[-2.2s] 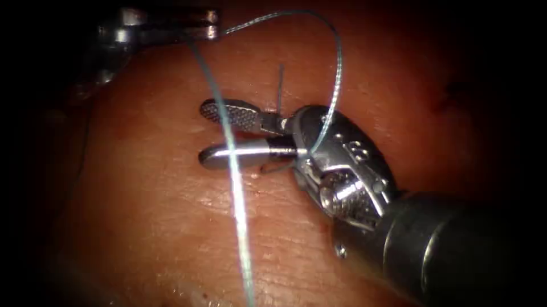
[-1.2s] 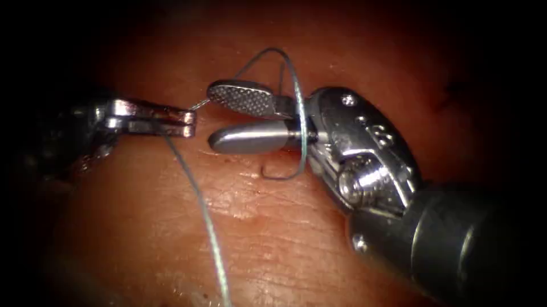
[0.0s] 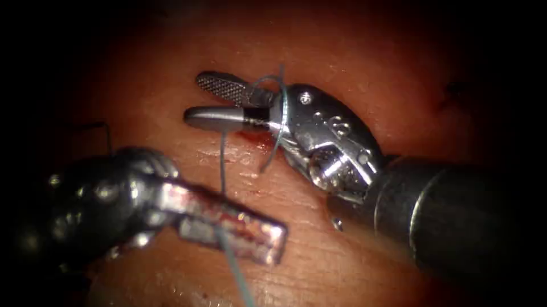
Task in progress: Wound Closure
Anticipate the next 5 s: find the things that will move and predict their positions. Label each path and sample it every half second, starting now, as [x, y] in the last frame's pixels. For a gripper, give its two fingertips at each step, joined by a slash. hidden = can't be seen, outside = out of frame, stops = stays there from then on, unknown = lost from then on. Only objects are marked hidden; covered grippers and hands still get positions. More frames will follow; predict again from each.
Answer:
blue suture thread: [239, 183] [263, 162] [279, 149] [280, 150] [273, 153] [271, 165] [268, 176] [260, 180] [258, 185] [263, 190] [268, 189]
left gripper: [285, 233]/[279, 257] [292, 93]/[288, 113] [300, 5]/[298, 21] [296, 5]/[294, 18] [267, 18]/[265, 32] [245, 39]/[244, 52] [229, 65]/[227, 77] [232, 106]/[229, 119] [247, 141]/[246, 155] [270, 155]/[268, 168] [279, 159]/[277, 172]
right gripper: [196, 78]/[184, 116] [178, 113]/[170, 152] [164, 145]/[162, 184] [160, 150]/[162, 199] [164, 119]/[165, 192] [187, 91]/[187, 156] [209, 66]/[207, 123] [223, 56]/[219, 108] [237, 59]/[227, 105] [277, 71]/[250, 111] [287, 76]/[254, 112]

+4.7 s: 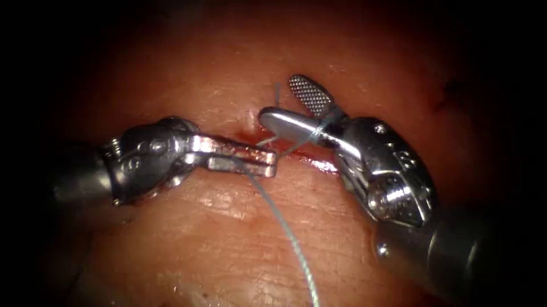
blue suture thread: [265, 192] [269, 188] [273, 188] [277, 174] [282, 158] [291, 141] [308, 149] [305, 155] [303, 161] [300, 168] [293, 172]
left gripper: [277, 158]/[274, 171] [280, 159]/[279, 173] [281, 159]/[279, 173] [267, 111]/[265, 124] [250, 51]/[248, 63] outside outside outside outside outside outside
right gripper: [291, 78]/[259, 116] [285, 75]/[250, 110] [259, 95]/[249, 109] [255, 93]/[250, 101] [256, 85]/[251, 91] [245, 126]/[240, 133] [237, 175]/[230, 183] [221, 197]/[214, 206] [203, 218]/[196, 228] [185, 235]/[177, 245] [173, 244]/[166, 254]

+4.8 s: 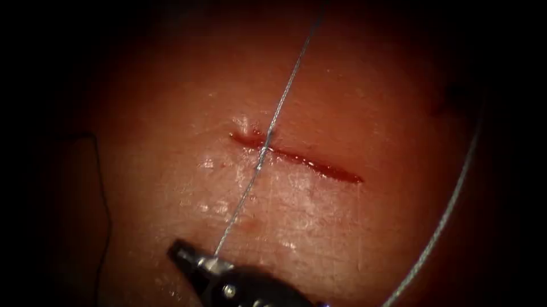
blue suture thread: [295, 171] [291, 175] [286, 179] [268, 176] [289, 175] [329, 175] [340, 181] [316, 190] [308, 183] [308, 168] [308, 153]
left gripper: outside outside outside outside [355, 41]/[356, 61] [337, 125]/[339, 146] [322, 237]/[324, 257] [321, 251]/[323, 267] [305, 226]/[306, 239] [281, 201]/[283, 214] [258, 176]/[260, 188]
right gripper: [176, 241]/[168, 252] [169, 249]/[163, 257] [162, 257]/[158, 263] [189, 219]/[166, 271] [214, 161]/[188, 225] [214, 105]/[194, 162] [208, 66]/[193, 119] [208, 77]/[206, 130] [219, 113]/[228, 163] [239, 151]/[256, 193] [260, 188]/[283, 222]

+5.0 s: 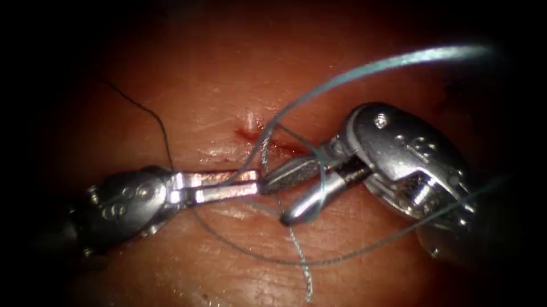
blue suture thread: [308, 153] [299, 163] [291, 173] [282, 183] [282, 183] [276, 185] [269, 188] [266, 188] [246, 184] [222, 179] [218, 175]
left gripper: [258, 176]/[260, 188] [271, 173]/[272, 185] [283, 170]/[284, 182] [296, 167]/[297, 180] [278, 152]/[279, 165] [270, 149]/[271, 162] [262, 147]/[263, 159] [252, 149]/[253, 161] [243, 210]/[244, 224] [233, 286]/[235, 302] outside
right gripper: [260, 188]/[283, 222] [257, 183]/[284, 221] [254, 178]/[286, 219] [251, 173]/[287, 218] [250, 225]/[305, 266] [250, 252]/[282, 277] [251, 279]/[259, 287] [249, 270]/[256, 278] [254, 214]/[260, 221] [261, 145]/[267, 153] [264, 77]/[269, 84]

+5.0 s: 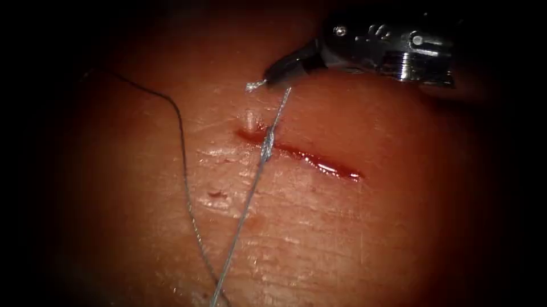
blue suture thread: [218, 175] [214, 171] [218, 168] [229, 162] [262, 141] [295, 119] [309, 131] [312, 147] [306, 159] [301, 161] [299, 165]
left gripper: outside outside outside [251, 259]/[254, 280] [295, 140]/[297, 159] [338, 22]/[340, 39] [320, 37]/[322, 51] [305, 60]/[306, 72] [284, 84]/[285, 96] [258, 112]/[259, 124] [250, 130]/[251, 142]
right gripper: [264, 77]/[269, 84] [268, 63]/[271, 71] [291, 44]/[294, 52] [298, 38]/[300, 47] [223, 82]/[217, 109] [149, 125]/[134, 171] [156, 138]/[155, 176] [186, 123]/[187, 155] [225, 96]/[225, 123] [243, 91]/[242, 114] [262, 89]/[258, 111]

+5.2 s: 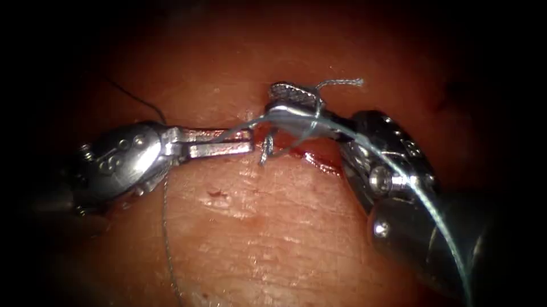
blue suture thread: [299, 166] [296, 170] [298, 171] [299, 171] [296, 161] [291, 150] [287, 139] [279, 155] [271, 179] [276, 166] [274, 159]
left gripper: [252, 135]/[253, 148] [283, 146]/[284, 158] [291, 148]/[292, 160] [294, 148]/[295, 160] [279, 118]/[280, 130] [258, 80]/[260, 92] [238, 43]/[240, 54] outside outside outside outside
right gripper: [270, 89]/[265, 111] [282, 79]/[257, 100] [300, 100]/[275, 114] [303, 105]/[288, 112] [291, 106]/[279, 112] [276, 107]/[266, 114] [261, 108]/[253, 116] [251, 137]/[245, 145] [242, 172]/[237, 180] [231, 184]/[227, 192] [224, 191]/[220, 197]

